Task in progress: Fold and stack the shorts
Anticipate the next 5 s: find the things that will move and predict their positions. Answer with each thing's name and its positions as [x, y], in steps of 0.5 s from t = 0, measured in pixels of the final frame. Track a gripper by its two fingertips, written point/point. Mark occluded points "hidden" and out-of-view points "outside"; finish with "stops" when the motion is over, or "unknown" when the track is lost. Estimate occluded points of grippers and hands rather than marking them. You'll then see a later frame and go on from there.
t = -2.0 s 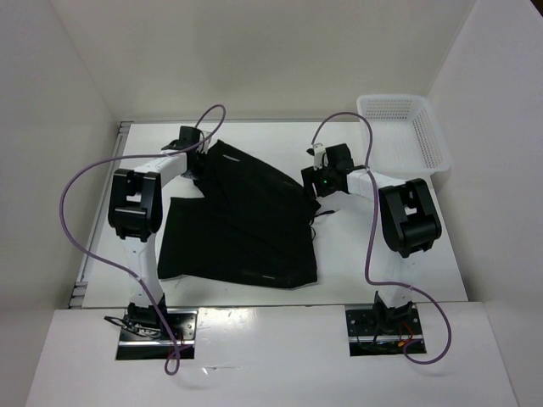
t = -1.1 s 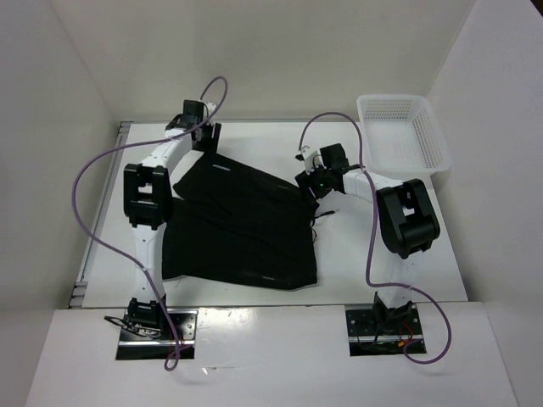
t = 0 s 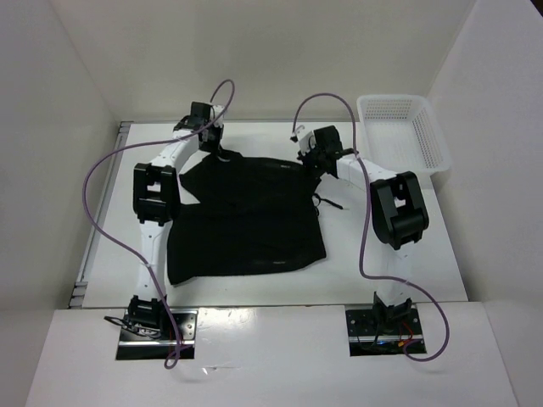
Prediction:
black shorts: [244, 217] [252, 208] [253, 226] [253, 247] [252, 251] [255, 261] [255, 260] [255, 260] [254, 256] [242, 193] [238, 183]
robot's left gripper: [217, 150]/[217, 150] [192, 131]/[192, 131] [192, 203]/[192, 203] [191, 248]/[191, 248] [193, 235]/[193, 235] [195, 267]/[196, 267] [172, 259]/[183, 265] [164, 228]/[179, 229] [185, 239]/[185, 239] [182, 168]/[186, 168] [172, 173]/[185, 174]
robot's right gripper: [308, 170]/[308, 170] [307, 147]/[307, 147] [315, 176]/[315, 176] [318, 228]/[318, 228] [325, 230]/[325, 230] [329, 260]/[328, 259] [323, 256]/[316, 240] [308, 217]/[317, 204] [313, 221]/[317, 218] [299, 169]/[311, 161] [296, 168]/[306, 163]

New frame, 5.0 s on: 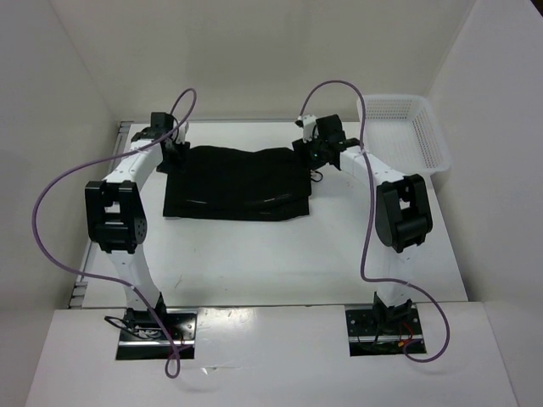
black shorts: [238, 183] [238, 184] [239, 185] [239, 185] [238, 187] [236, 188] [233, 189] [230, 190] [229, 192] [230, 198] [230, 198]
robot's left gripper: [172, 173]/[185, 174] [172, 190]/[185, 191] [179, 198]/[184, 198] [181, 199]/[181, 199] [178, 198]/[178, 198] [175, 195]/[175, 195] [172, 209]/[177, 209] [166, 207]/[166, 207] [154, 216]/[154, 216] [154, 229]/[160, 229] [145, 190]/[154, 190]
robot's right gripper: [296, 168]/[306, 163] [296, 184]/[307, 179] [297, 191]/[310, 186] [301, 192]/[316, 187] [297, 198]/[309, 195] [299, 189]/[305, 187] [300, 189]/[300, 189] [296, 188]/[296, 188] [299, 201]/[299, 201] [295, 214]/[307, 210] [292, 218]/[307, 223]

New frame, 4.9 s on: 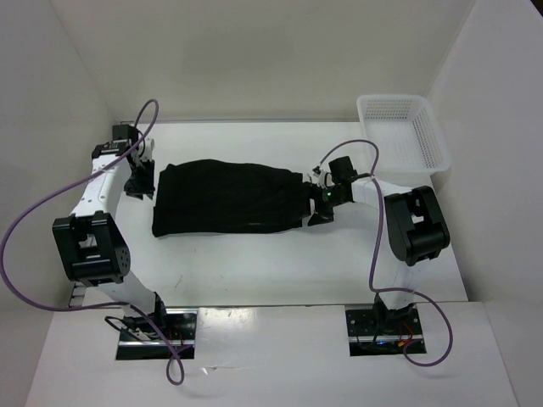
black shorts: [230, 198] [230, 198] [230, 198] [232, 198] [262, 188] [282, 179] [285, 175] [289, 173] [267, 177] [261, 179] [257, 180]
robot's left gripper: [143, 198]/[151, 197] [194, 172]/[203, 174] [241, 194]/[248, 198] [244, 197]/[251, 201] [244, 175]/[256, 181] [258, 170]/[269, 176] [222, 162]/[235, 166] [242, 182]/[247, 184] [250, 187]/[250, 187] [240, 189]/[240, 189] [228, 185]/[236, 187]
robot's right gripper: [292, 219]/[307, 224] [293, 217]/[301, 221] [284, 220]/[296, 225] [285, 228]/[285, 228] [331, 206]/[331, 206] [348, 186]/[348, 186] [351, 184]/[351, 184] [351, 169]/[351, 169] [277, 156]/[277, 156] [254, 178]/[254, 178] [226, 198]/[229, 186]

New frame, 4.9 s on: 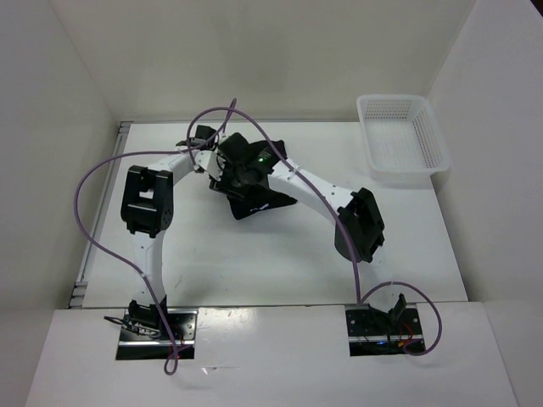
black shorts: [257, 180] [256, 180] [257, 181] [258, 182] [249, 177] [247, 176] [249, 177] [250, 181] [251, 192] [252, 199] [252, 199]
robot's left gripper: [232, 187]/[239, 188] [185, 159]/[204, 162] [246, 174]/[266, 185] [245, 174]/[251, 177] [212, 157]/[217, 158] [203, 156]/[222, 161] [207, 197]/[225, 202] [219, 201]/[220, 201] [206, 217]/[224, 222] [139, 150]/[169, 152] [120, 207]/[149, 201]
robot's right gripper: [229, 197]/[232, 185] [262, 180]/[271, 163] [290, 182]/[300, 169] [283, 193]/[292, 180] [279, 192]/[280, 190] [275, 203]/[282, 193] [281, 194]/[293, 191] [282, 202]/[282, 202] [283, 220]/[296, 219] [338, 129]/[367, 116] [363, 191]/[394, 185]

